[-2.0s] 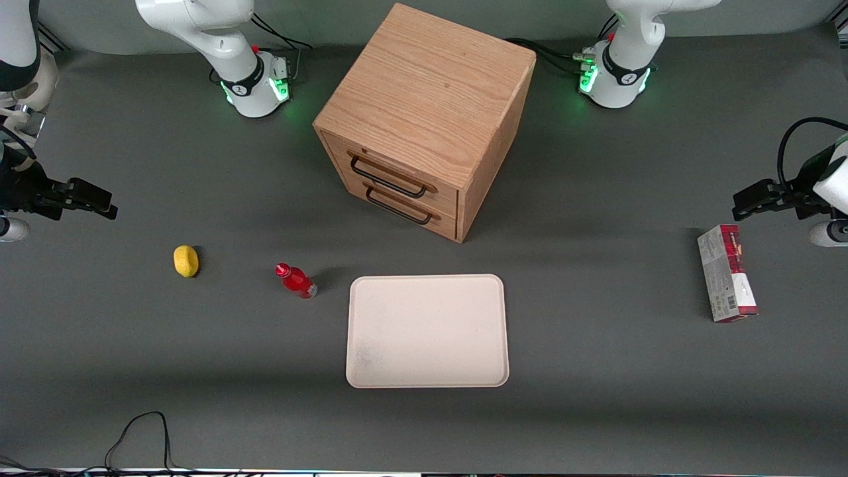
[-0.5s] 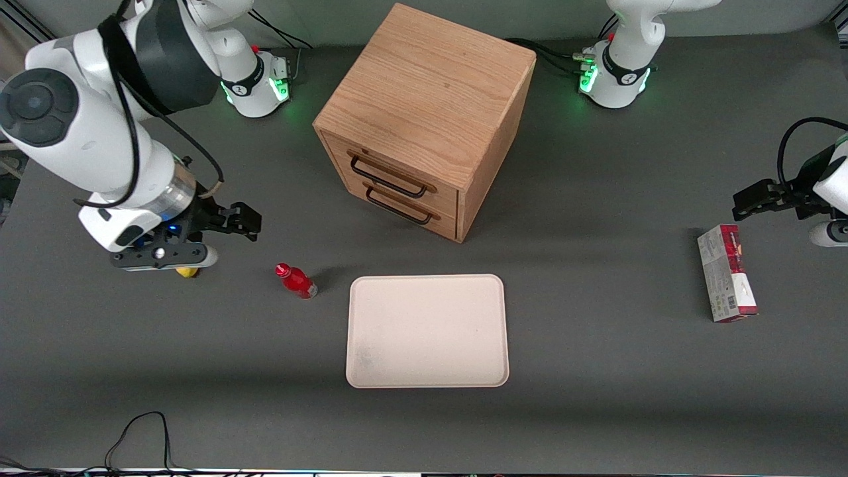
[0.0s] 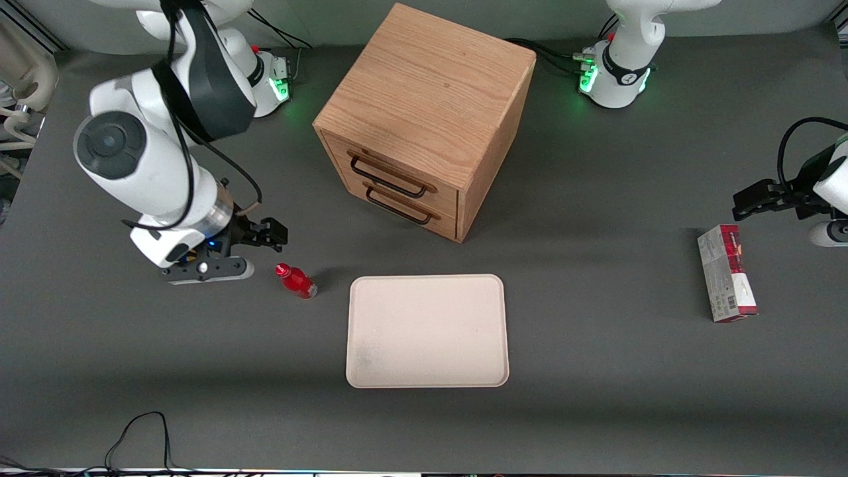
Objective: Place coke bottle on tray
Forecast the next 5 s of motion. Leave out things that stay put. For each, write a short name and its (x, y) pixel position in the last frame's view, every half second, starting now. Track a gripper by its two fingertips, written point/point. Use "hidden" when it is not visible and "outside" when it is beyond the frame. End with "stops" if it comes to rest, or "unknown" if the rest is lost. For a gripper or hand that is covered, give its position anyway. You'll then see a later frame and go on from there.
red coke bottle: (295, 280) (295, 280) (295, 280) (295, 280) (295, 280) (295, 280) (297, 281) (291, 285) (248, 262) (223, 244) (270, 276)
gripper: (231, 252)/(279, 249) (256, 269)/(297, 267) (265, 271)/(304, 269) (267, 279)/(306, 277) (268, 279)/(306, 277) (268, 276)/(305, 274) (282, 277)/(294, 276) (277, 281)/(290, 280) (220, 260)/(237, 257) (192, 231)/(211, 228) (240, 265)/(258, 260)

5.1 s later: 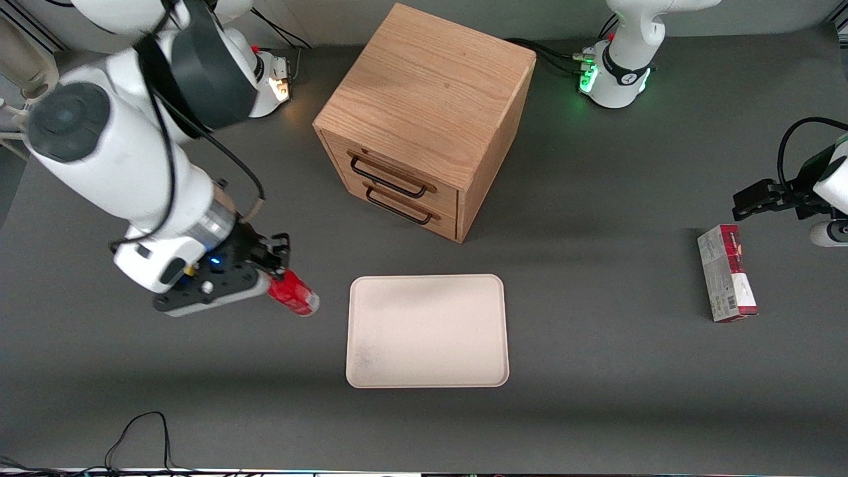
red coke bottle: (289, 289) (323, 304) (354, 323) (365, 339) (367, 346) stops
gripper: (265, 282)/(283, 277) (327, 281)/(344, 274) (338, 312)/(354, 306) (353, 337)/(367, 332) (356, 340)/(370, 335) (347, 344)/(380, 331) (324, 329)/(369, 313) (256, 273)/(309, 258) (141, 261)/(196, 251) (80, 229)/(134, 223) (59, 221)/(112, 218)

